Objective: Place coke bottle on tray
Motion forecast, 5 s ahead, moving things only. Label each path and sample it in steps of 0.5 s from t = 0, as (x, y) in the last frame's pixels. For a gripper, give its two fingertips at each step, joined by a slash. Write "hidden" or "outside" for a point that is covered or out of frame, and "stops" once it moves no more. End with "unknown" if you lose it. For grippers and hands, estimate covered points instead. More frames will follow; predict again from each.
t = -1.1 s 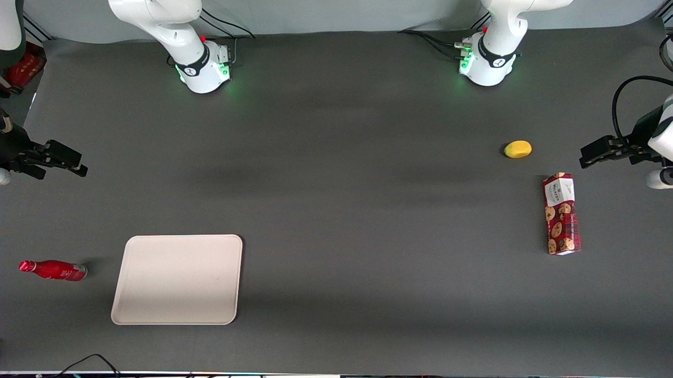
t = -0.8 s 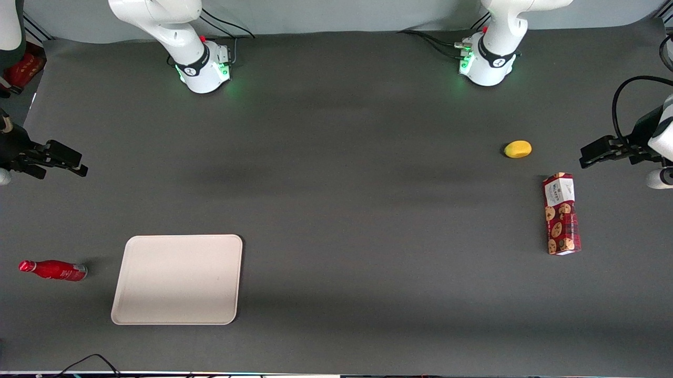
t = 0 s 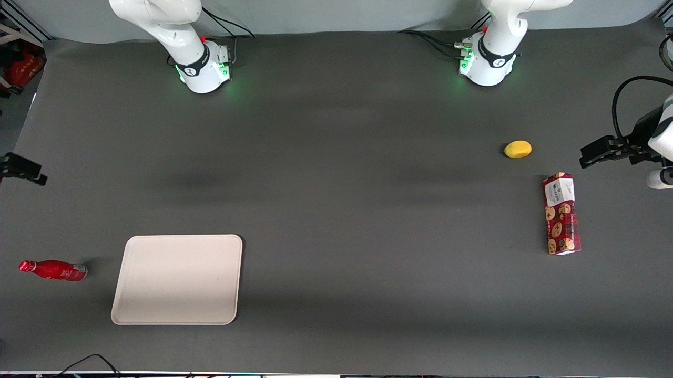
red coke bottle: (56, 270) (56, 270) (56, 270) (56, 270) (56, 270) (57, 271) (39, 264) (19, 255) (17, 248) (79, 265) (95, 270)
gripper: (4, 182)/(45, 182) outside/(21, 231) outside/(31, 262) (11, 267)/(45, 267) (20, 269)/(45, 268) (32, 270)/(43, 270) (29, 268)/(40, 268) outside outside (47, 264)/(60, 266) (87, 277)/(98, 279)

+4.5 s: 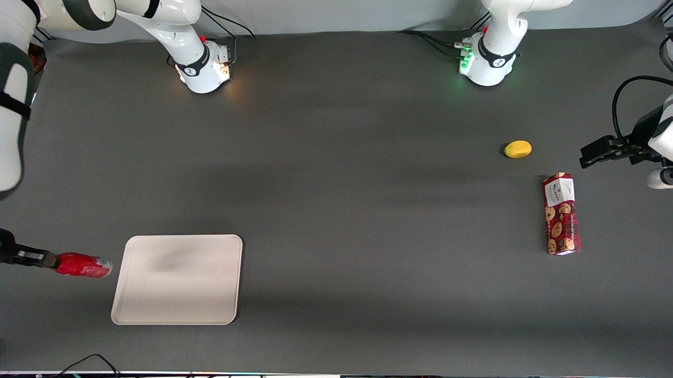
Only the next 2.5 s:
red coke bottle: (78, 265) (94, 270) (110, 275) (116, 277) stops
gripper: (44, 263)/(57, 264) (86, 277)/(97, 279) (96, 277)/(107, 278) (84, 278)/(104, 280) (45, 263)/(82, 266) (33, 180)/(73, 181)

